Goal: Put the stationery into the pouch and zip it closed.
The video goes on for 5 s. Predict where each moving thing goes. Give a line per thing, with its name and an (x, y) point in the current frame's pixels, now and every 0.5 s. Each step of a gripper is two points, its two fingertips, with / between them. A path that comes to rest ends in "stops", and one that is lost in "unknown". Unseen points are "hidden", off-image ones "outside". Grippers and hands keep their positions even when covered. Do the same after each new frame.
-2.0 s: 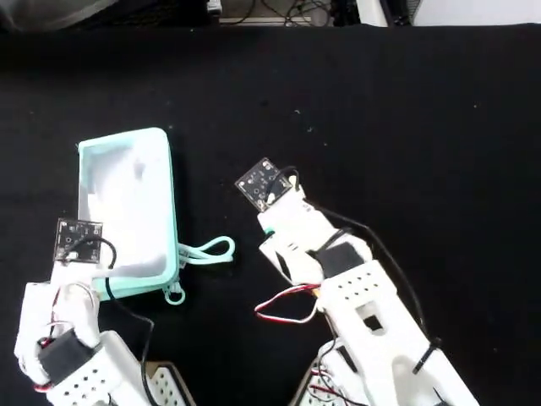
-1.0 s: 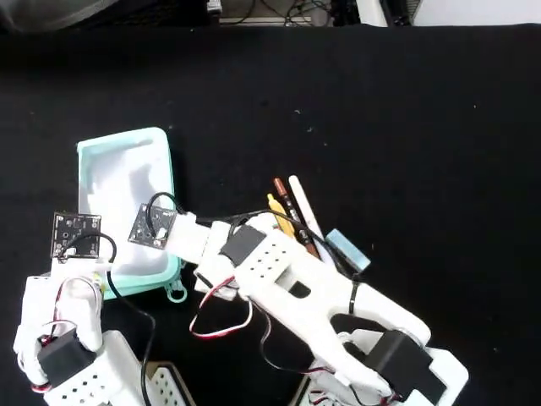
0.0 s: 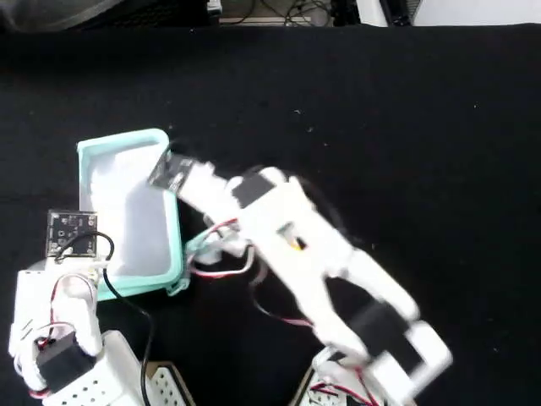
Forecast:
mint mesh zipper pouch: (129, 215) (140, 188) (149, 166) (152, 154) (146, 149) (147, 153) (150, 151) (154, 150) (151, 151) (148, 152) (139, 168)
left gripper: (88, 279)/(96, 280) (92, 225)/(102, 226) (100, 188)/(110, 189) (106, 179)/(115, 179) (98, 172)/(107, 173) (92, 171)/(101, 172) (98, 177)/(107, 178) (106, 177)/(115, 178) (101, 177)/(110, 178) (100, 175)/(109, 176) (76, 169)/(87, 170)
right gripper: (205, 237)/(211, 229) (213, 159)/(220, 152) (216, 104)/(224, 97) (214, 92)/(223, 85) (215, 91)/(223, 85) (215, 90)/(223, 83) (213, 88)/(222, 81) (213, 87)/(221, 80) (213, 87)/(221, 80) (216, 96)/(225, 89) (226, 112)/(235, 105)

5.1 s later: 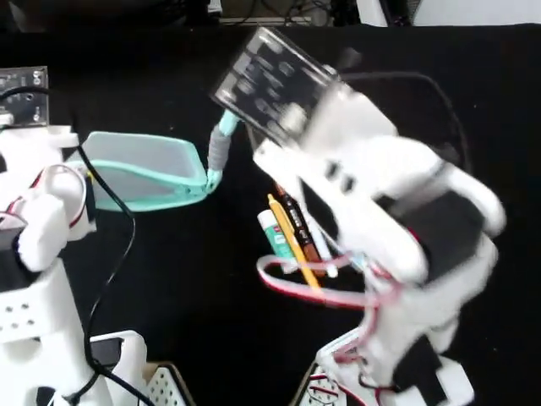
mint mesh zipper pouch: (137, 171) (150, 190) (148, 189) (146, 187) (147, 190) stops
green and white glue stick: (278, 242) (278, 242) (278, 242) (278, 242) (276, 242) (274, 244) (274, 248) (275, 253) (276, 258) (280, 262) (285, 266)
left gripper: (72, 167)/(82, 168) (84, 175)/(93, 175) (81, 173)/(90, 174) stops
right gripper: (228, 116)/(238, 108) (253, 170)/(277, 150) (268, 204)/(296, 184) (269, 227)/(297, 209) (259, 237)/(283, 220) (257, 238)/(276, 223) (256, 239)/(274, 225) (255, 243)/(273, 228) (254, 246)/(271, 231) (258, 250)/(275, 235) (261, 254)/(278, 239)

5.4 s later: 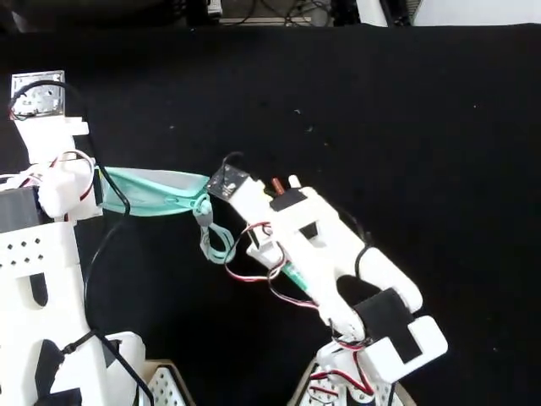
green and white glue stick: (288, 269) hidden (246, 177) (187, 173) (168, 173) (150, 173) (141, 181) stops
right gripper: (265, 257)/(281, 243) (242, 205)/(262, 189) (215, 165)/(236, 142) (160, 173)/(180, 146) (143, 173)/(160, 147) (125, 173)/(140, 148) (137, 175)/(165, 133) (230, 147)/(268, 112) (269, 195)/(302, 173) (268, 227)/(292, 210) (266, 229)/(281, 217)

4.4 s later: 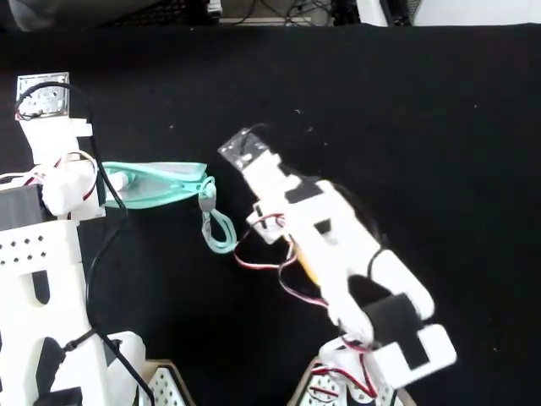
yellow pen: (291, 239) (289, 244) (288, 252) (292, 262) (299, 273) (286, 195) (183, 183) (144, 182) (152, 187) (151, 186) (144, 182)
right gripper: (269, 227)/(294, 209) (267, 228)/(284, 216) (269, 238)/(280, 228) (276, 254)/(286, 244) (272, 255)/(282, 245) (260, 177)/(276, 164) (165, 183)/(177, 162) (117, 186)/(128, 165) (127, 191)/(140, 165) (182, 200)/(201, 177) (247, 210)/(270, 191)

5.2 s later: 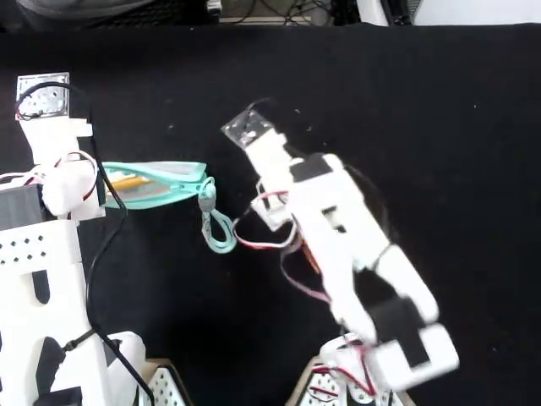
brown and black marker: (298, 227) hidden (289, 250) (311, 287) (325, 291) (324, 282) (303, 221) (241, 203) (181, 183) (160, 168) (160, 162)
right gripper: (272, 214)/(298, 197) (272, 212)/(283, 203) (262, 228)/(272, 218) (273, 261)/(282, 251) (275, 261)/(285, 250) (270, 254)/(281, 243) (270, 202)/(285, 189) (220, 198)/(234, 180) (164, 180)/(178, 161) (142, 161)/(157, 143) (140, 153)/(157, 135)

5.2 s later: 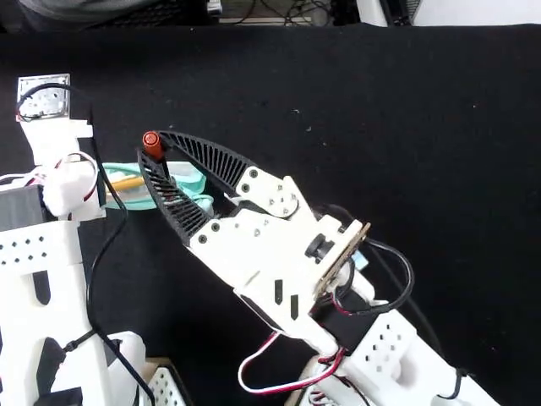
brown and black marker: (160, 160) (141, 154) (157, 165) (150, 192) (142, 189) (139, 184) stops
white pen: (314, 225) (314, 225) (314, 225) (314, 225) (314, 225) (314, 225) (314, 224) (314, 222) hidden (231, 195) (167, 195)
right gripper: (139, 150)/(157, 132) (116, 141)/(132, 124) (142, 159)/(157, 144) (145, 201)/(161, 171) (237, 199)/(270, 164) (305, 194)/(337, 179) (288, 196)/(309, 185) (292, 189)/(304, 182) (268, 180)/(282, 169) (207, 187)/(222, 168) (144, 198)/(158, 174)

